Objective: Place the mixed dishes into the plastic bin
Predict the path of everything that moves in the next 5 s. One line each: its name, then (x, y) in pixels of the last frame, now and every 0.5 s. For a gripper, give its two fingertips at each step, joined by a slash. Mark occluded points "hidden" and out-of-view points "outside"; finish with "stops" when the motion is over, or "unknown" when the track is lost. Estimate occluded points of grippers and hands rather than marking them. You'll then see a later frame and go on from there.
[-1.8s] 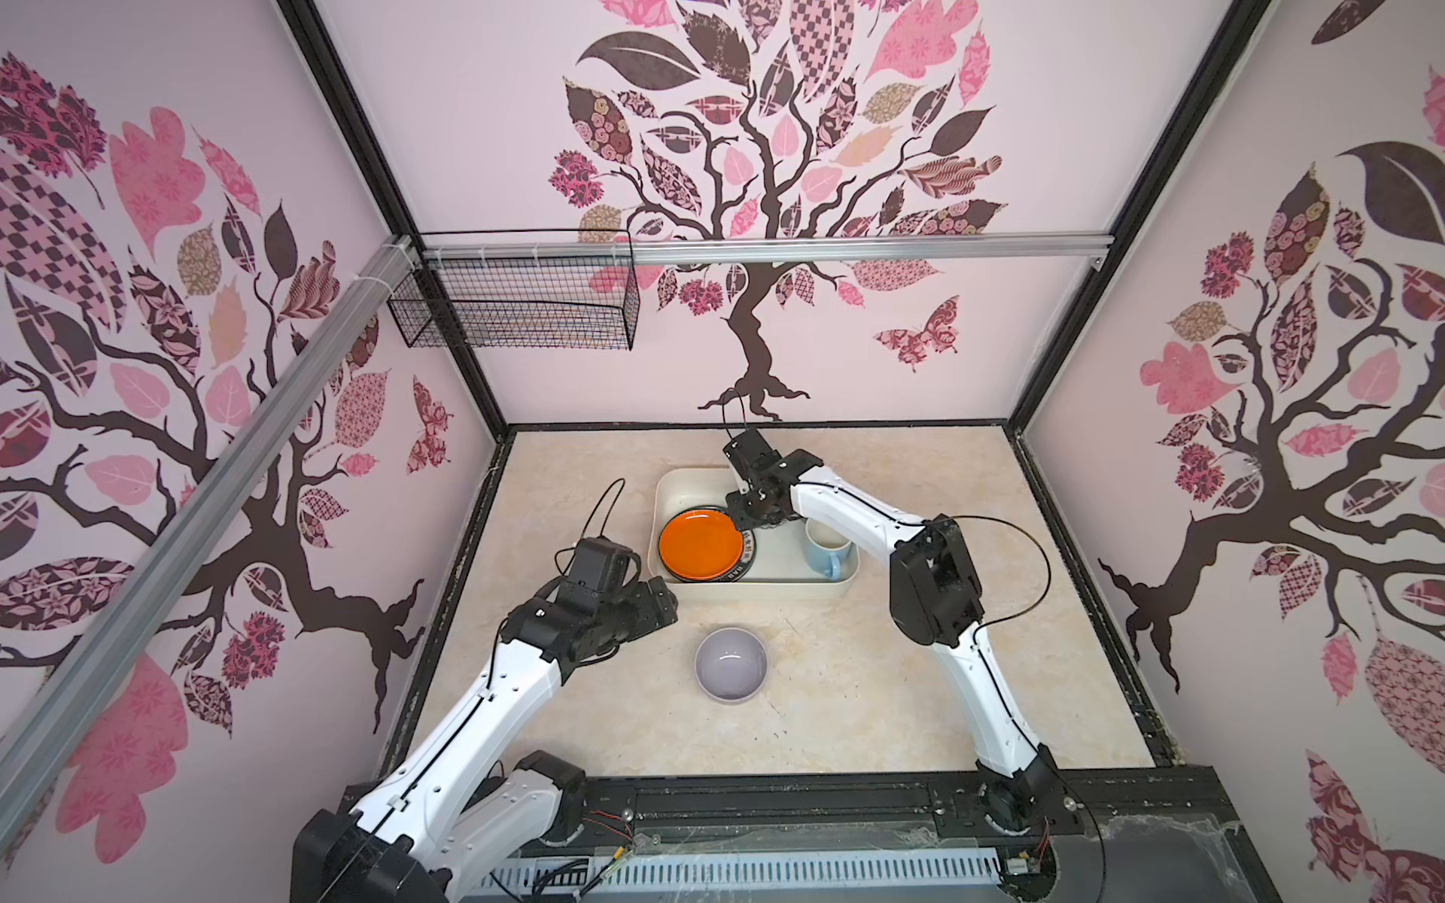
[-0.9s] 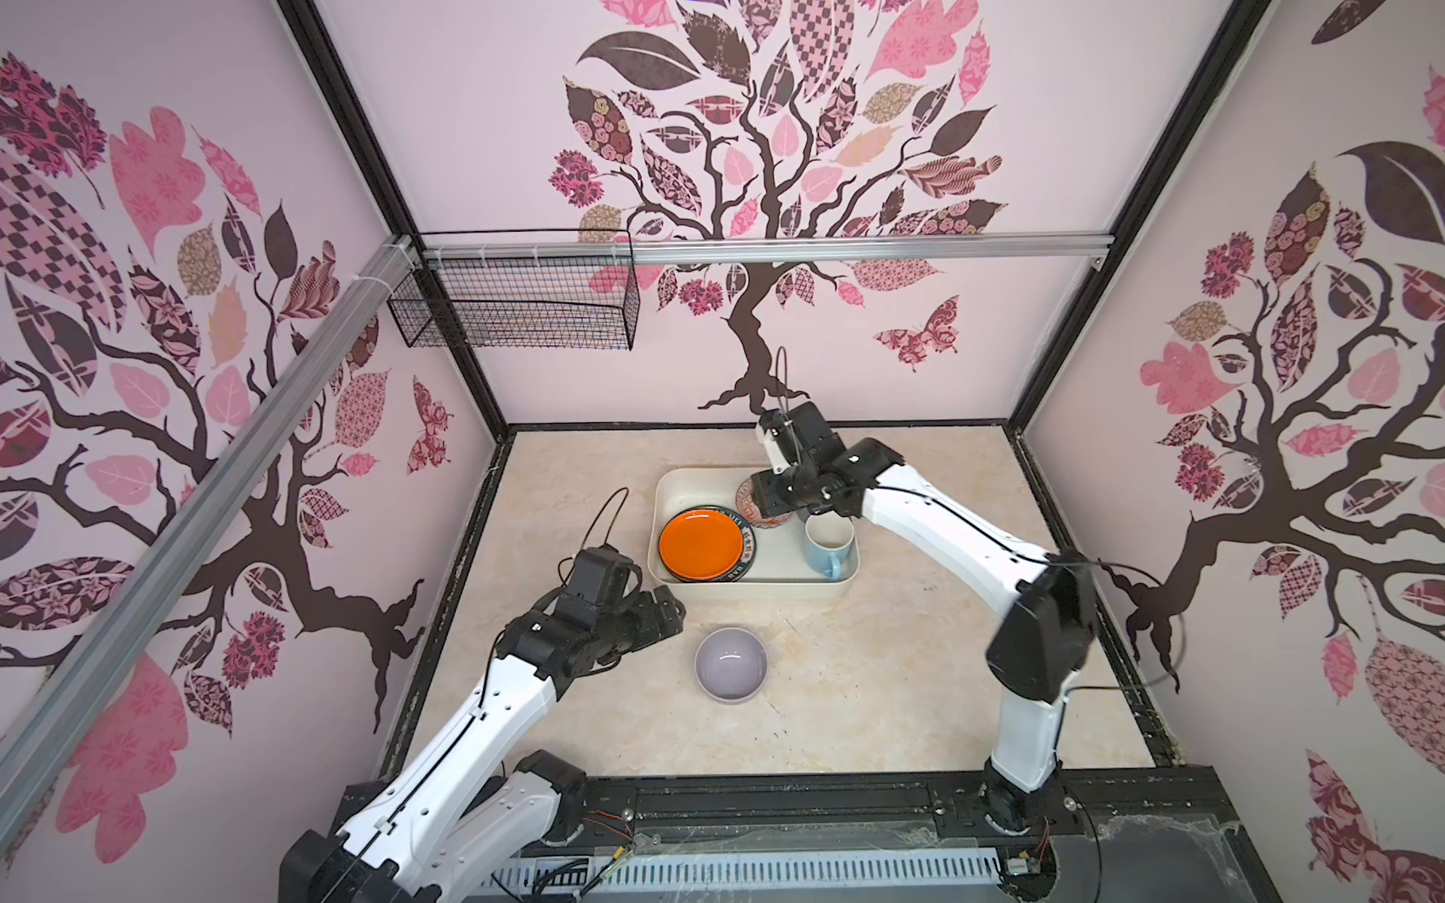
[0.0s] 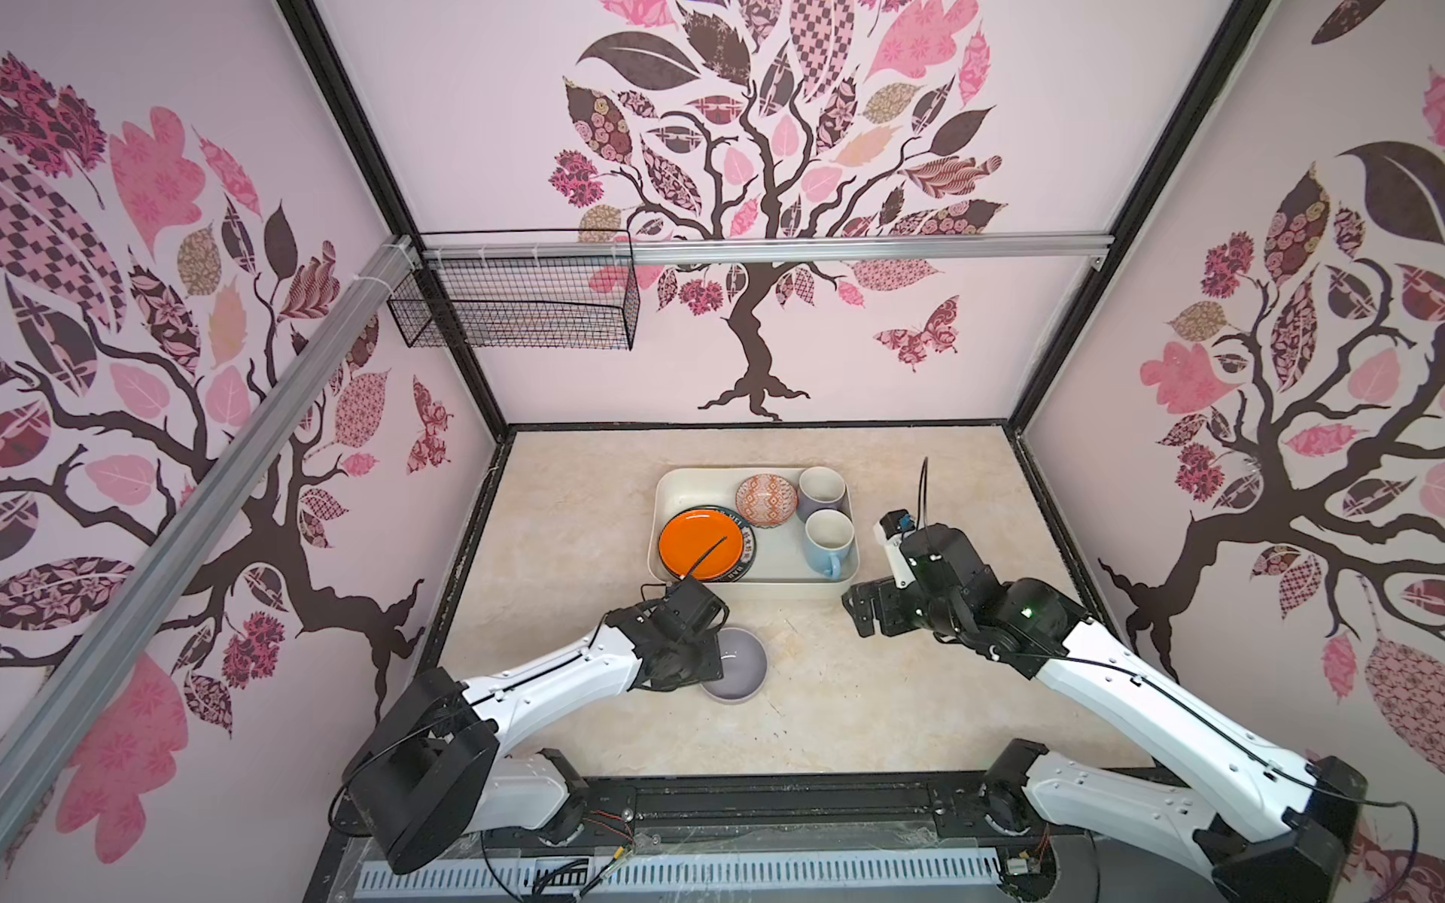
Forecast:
lavender bowl: (731, 664) (739, 658) (739, 655) (753, 615) (759, 528) (765, 488) stops
robot's left gripper: (691, 670)/(720, 664) (702, 658)/(711, 656) (705, 663)/(713, 661) (717, 628)/(720, 628) (723, 531)/(726, 531) (734, 491)/(736, 490) (731, 500)/(733, 500) (732, 498)/(737, 498) (732, 488)/(739, 487) (732, 491)/(741, 489) (716, 479)/(761, 471)

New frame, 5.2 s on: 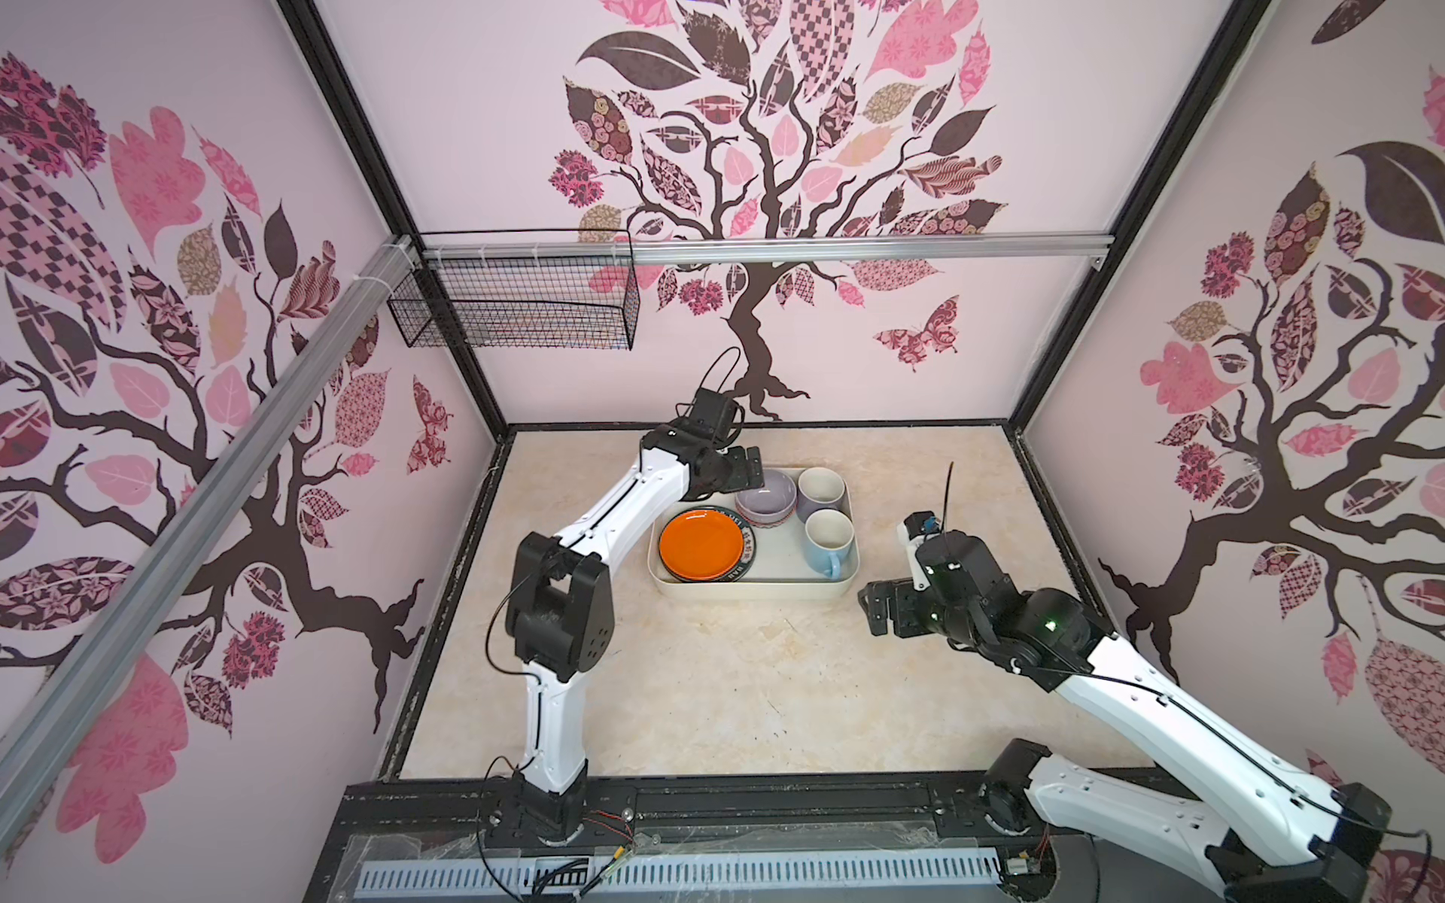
robot's left gripper: (704, 482)/(755, 472) (630, 578)/(689, 574) (584, 610)/(643, 598) (583, 606)/(643, 595) (586, 609)/(644, 598) (582, 601)/(640, 589) (548, 566)/(608, 554) (529, 571)/(585, 555) (532, 550)/(586, 537) stops
robot's right gripper: (859, 596)/(918, 588) (863, 608)/(920, 600) (874, 605)/(929, 607) (854, 546)/(873, 548) (841, 536)/(860, 539) (849, 531)/(900, 537) (916, 565)/(974, 574) (913, 540)/(969, 547) (923, 537)/(978, 543) stops

